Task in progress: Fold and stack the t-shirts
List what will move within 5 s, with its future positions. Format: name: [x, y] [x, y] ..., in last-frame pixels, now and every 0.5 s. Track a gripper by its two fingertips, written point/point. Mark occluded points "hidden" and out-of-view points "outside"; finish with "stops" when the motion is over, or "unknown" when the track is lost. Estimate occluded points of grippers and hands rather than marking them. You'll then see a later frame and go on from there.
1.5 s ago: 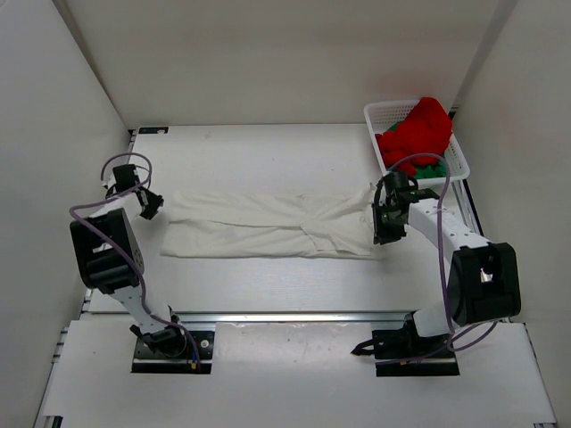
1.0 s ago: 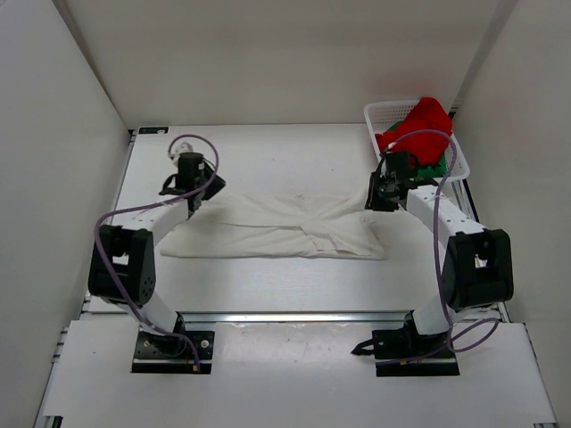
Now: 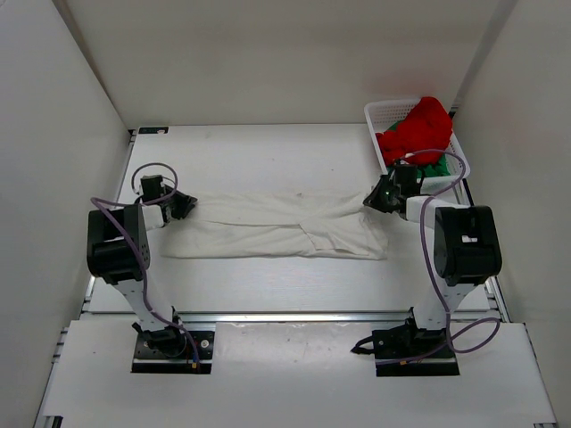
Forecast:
robot's left gripper: [192, 205]/[194, 200] [197, 198]/[200, 192] [261, 218]/[267, 216] [247, 239]/[253, 237] [239, 234]/[245, 231] [237, 229]/[243, 226] [258, 208]/[263, 204] [239, 209]/[245, 205] [228, 210]/[233, 206] [219, 211]/[222, 206] [201, 208]/[204, 203]
robot's right gripper: [365, 201]/[367, 202] [366, 206]/[375, 210] [314, 230]/[319, 229] [317, 251]/[322, 249] [309, 242]/[312, 241] [305, 240]/[311, 238] [368, 218]/[373, 221] [361, 216]/[366, 218] [365, 213]/[367, 214] [367, 227]/[369, 229] [348, 213]/[351, 213]

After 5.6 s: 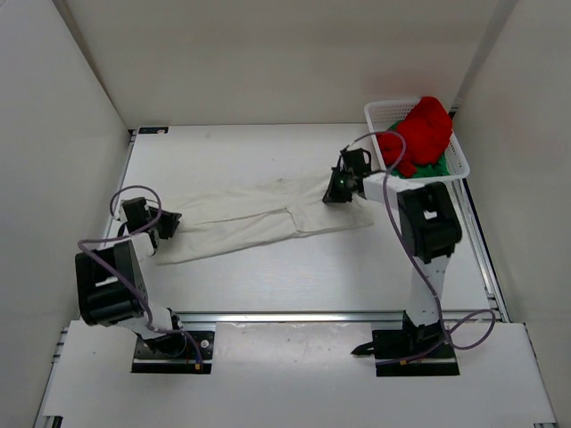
white t-shirt: [263, 217] [249, 201] [245, 198] [245, 198] [245, 198] [257, 202] [275, 208] [293, 214] [292, 217] [293, 212] [297, 195]
robot's left gripper: [178, 220]/[179, 214] [202, 232]/[208, 226] [210, 220]/[218, 215] [206, 203]/[214, 198] [209, 208]/[216, 203] [215, 214]/[224, 210] [234, 257]/[246, 255] [233, 281]/[245, 280] [236, 290]/[237, 290] [237, 283]/[237, 283] [260, 197]/[260, 197]
robot's right gripper: [323, 199]/[325, 200] [294, 155]/[300, 156] [278, 213]/[287, 211] [227, 242]/[235, 241] [230, 232]/[236, 232] [259, 242]/[261, 242] [320, 258]/[329, 260] [306, 302]/[316, 302] [306, 303]/[310, 303] [305, 313]/[307, 312] [322, 217]/[324, 217]

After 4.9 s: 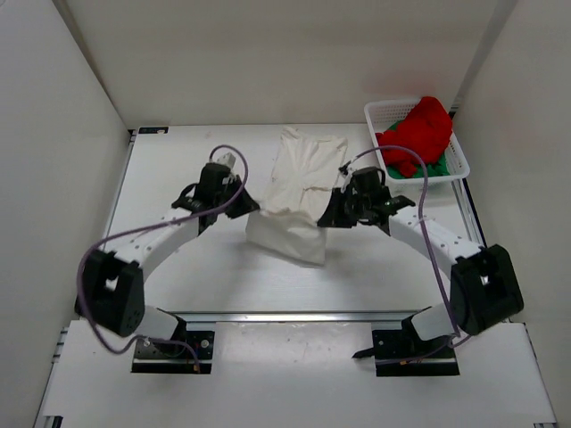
white t-shirt: [297, 195] [298, 192] [298, 189] [297, 192] [291, 204] [288, 210] [292, 211] [298, 212] [301, 200] [301, 199] [295, 208]
robot's left gripper: [257, 207]/[257, 207] [269, 179]/[269, 179] [255, 188]/[264, 183] [254, 221]/[261, 218] [241, 252]/[252, 248] [249, 262]/[258, 260] [249, 267]/[249, 267] [252, 223]/[252, 223] [265, 173]/[267, 172] [265, 171]/[274, 166] [271, 225]/[278, 222]
robot's right gripper: [318, 224]/[320, 225] [334, 197]/[336, 197] [329, 190]/[336, 192] [317, 238]/[319, 239] [324, 255]/[334, 255] [324, 259]/[333, 260] [324, 275]/[326, 275] [325, 225]/[328, 226] [336, 173]/[338, 174] [333, 174]/[343, 176] [326, 225]/[328, 226]

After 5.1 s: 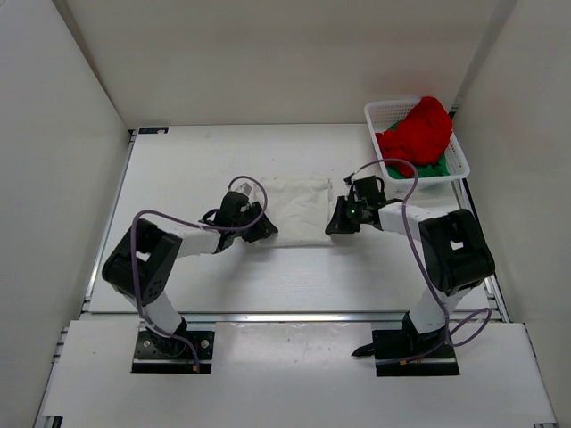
white t-shirt: [293, 212] [291, 217] [291, 217] [291, 217] [255, 200] [195, 171] [172, 164] [165, 168] [162, 163] stops
robot's left gripper: [269, 232]/[276, 229] [261, 201]/[268, 197] [246, 197]/[254, 190] [251, 216]/[266, 210] [274, 202]/[274, 201] [169, 185]/[169, 184] [154, 176]/[154, 175] [151, 187]/[151, 187] [146, 188]/[144, 175] [176, 179]/[177, 178] [285, 215]/[286, 215]
robot's right gripper: [326, 229]/[328, 230] [314, 190]/[315, 190] [312, 188]/[314, 189] [313, 188]/[329, 190] [314, 218]/[330, 219] [305, 236]/[320, 236] [300, 243]/[314, 243] [299, 247]/[313, 246] [302, 244]/[319, 244] [323, 174]/[325, 174] [418, 143]/[427, 148]

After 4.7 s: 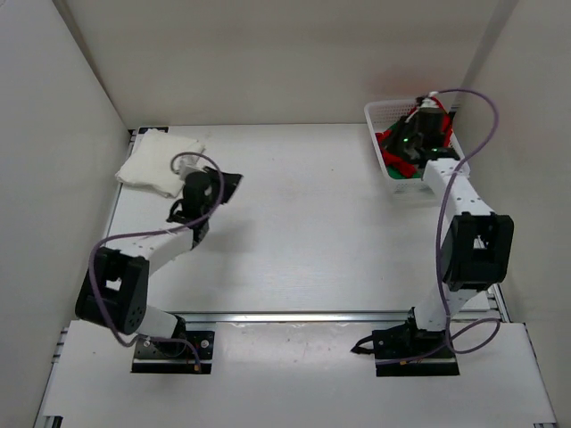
red t-shirt: [417, 136] [415, 137] [412, 138] [357, 164] [301, 191] [300, 234] [299, 235] [300, 228] [305, 220] [310, 218] [310, 218]
robot's left gripper: [238, 176]/[238, 175] [293, 239]/[296, 238] [289, 246]/[293, 246] [268, 209]/[273, 207] [225, 211]/[231, 204] [244, 225]/[257, 219] [249, 224]/[265, 221] [254, 217]/[254, 217] [238, 225]/[245, 222] [260, 234]/[276, 234] [245, 212]/[257, 208]
robot's right gripper: [379, 143]/[381, 144] [416, 146]/[430, 153] [422, 132]/[425, 133] [367, 50]/[370, 49] [325, 144]/[328, 144] [332, 188]/[344, 189] [348, 250]/[362, 254] [348, 216]/[350, 217] [347, 180]/[358, 183] [340, 252]/[351, 254] [339, 258]/[351, 260]

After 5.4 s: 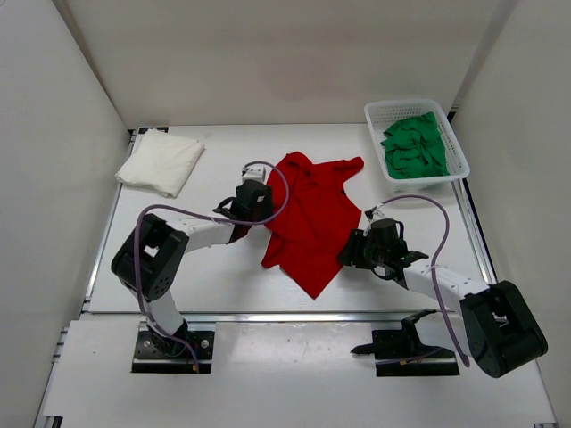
red t-shirt: [310, 218] [310, 218] [310, 217] [310, 216] [310, 216] [306, 215] [298, 214] stops
robot's left gripper: [255, 207]/[270, 207] [265, 194]/[277, 195] [265, 194]/[265, 194] [279, 191]/[286, 192] [274, 199]/[280, 200] [251, 194]/[251, 194] [200, 219]/[206, 211] [239, 202]/[249, 201] [241, 208]/[246, 208] [242, 211]/[247, 211] [243, 213]/[246, 213]
robot's right gripper: [337, 257]/[348, 259] [334, 256]/[345, 257] [339, 252]/[341, 252] [345, 250]/[347, 251] [345, 252]/[347, 253] [353, 248]/[355, 249] [356, 234]/[358, 235] [353, 236]/[360, 238] [352, 243]/[359, 246] stops

